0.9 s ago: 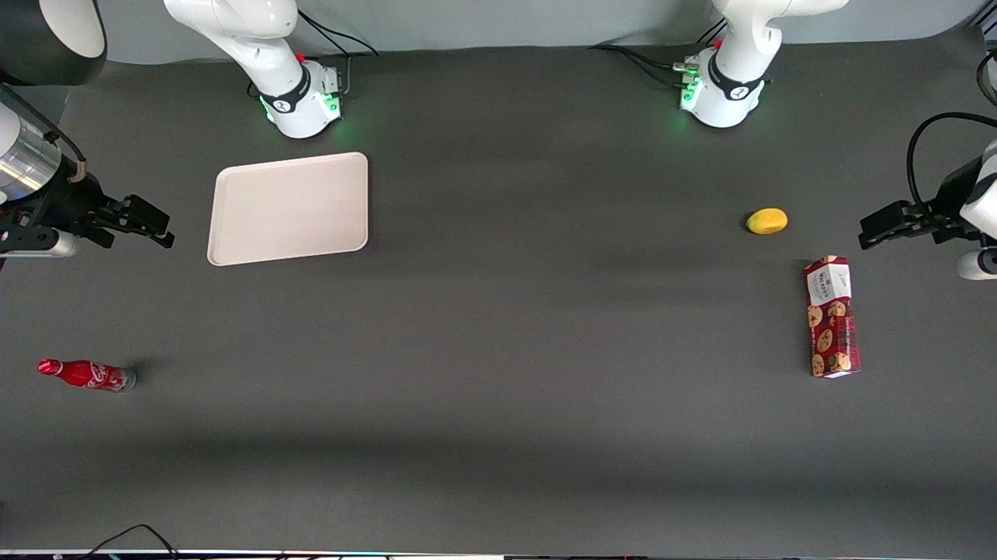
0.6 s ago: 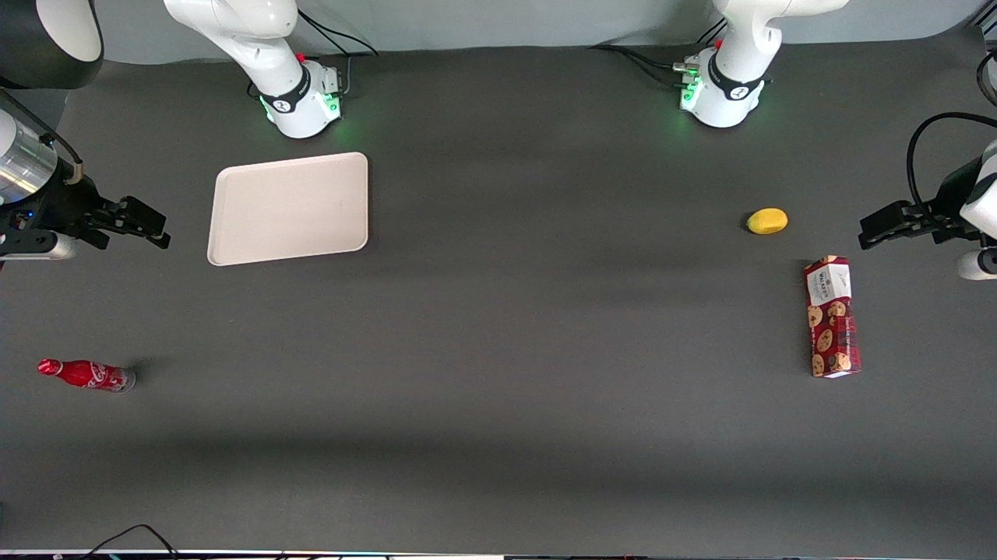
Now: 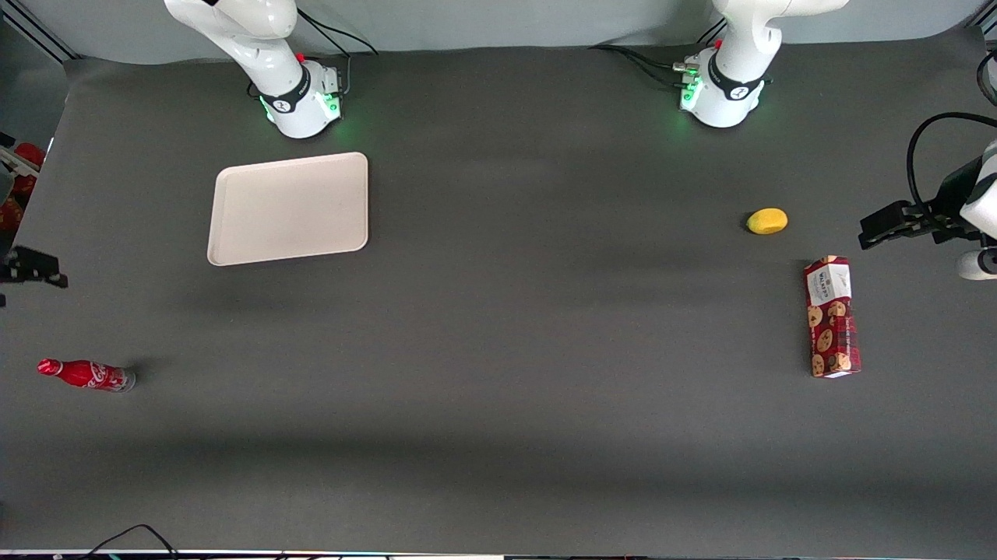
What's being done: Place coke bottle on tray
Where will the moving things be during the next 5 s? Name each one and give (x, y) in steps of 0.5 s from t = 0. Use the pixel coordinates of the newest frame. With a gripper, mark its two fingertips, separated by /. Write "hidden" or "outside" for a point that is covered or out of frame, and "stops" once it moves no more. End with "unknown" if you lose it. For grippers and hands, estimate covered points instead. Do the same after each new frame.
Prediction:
red coke bottle: (89, 375) (89, 375) (89, 375) (89, 375) (89, 375) (89, 375) (88, 374) (86, 369) (67, 333) (86, 277) (149, 238)
gripper: (7, 301)/(65, 284) (30, 367)/(84, 343) (15, 371)/(67, 345) (30, 374)/(79, 349) (29, 380)/(77, 354) (38, 379)/(80, 355) (48, 377)/(66, 366) (51, 375)/(67, 366) (18, 342)/(35, 333) (28, 266)/(45, 260) (114, 224)/(130, 219)

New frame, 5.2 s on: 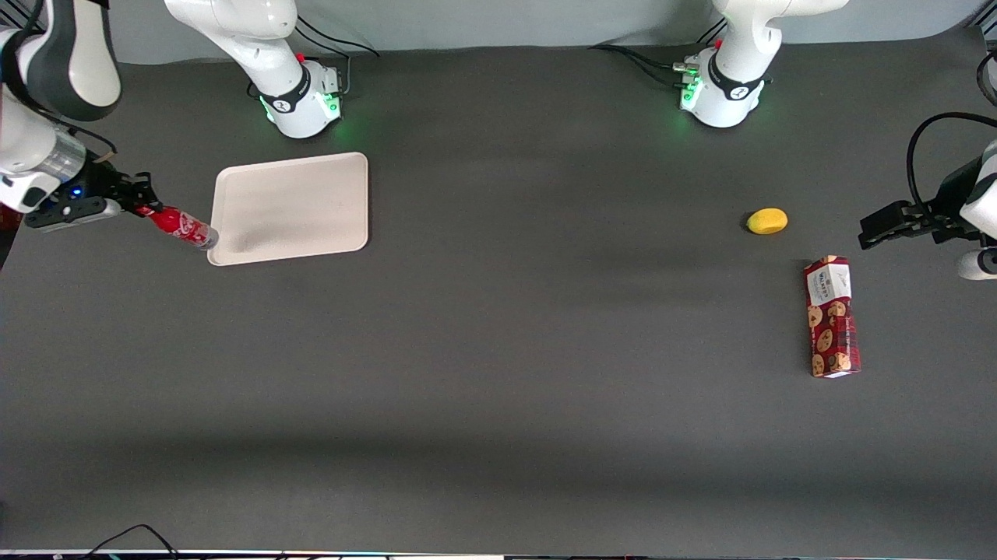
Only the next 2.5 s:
red coke bottle: (181, 226) (211, 224) (219, 226) stops
gripper: (145, 213)/(160, 209) (178, 211)/(191, 208) (184, 213)/(198, 210) (155, 215)/(195, 209) (83, 235)/(136, 230) (97, 268)/(159, 261)

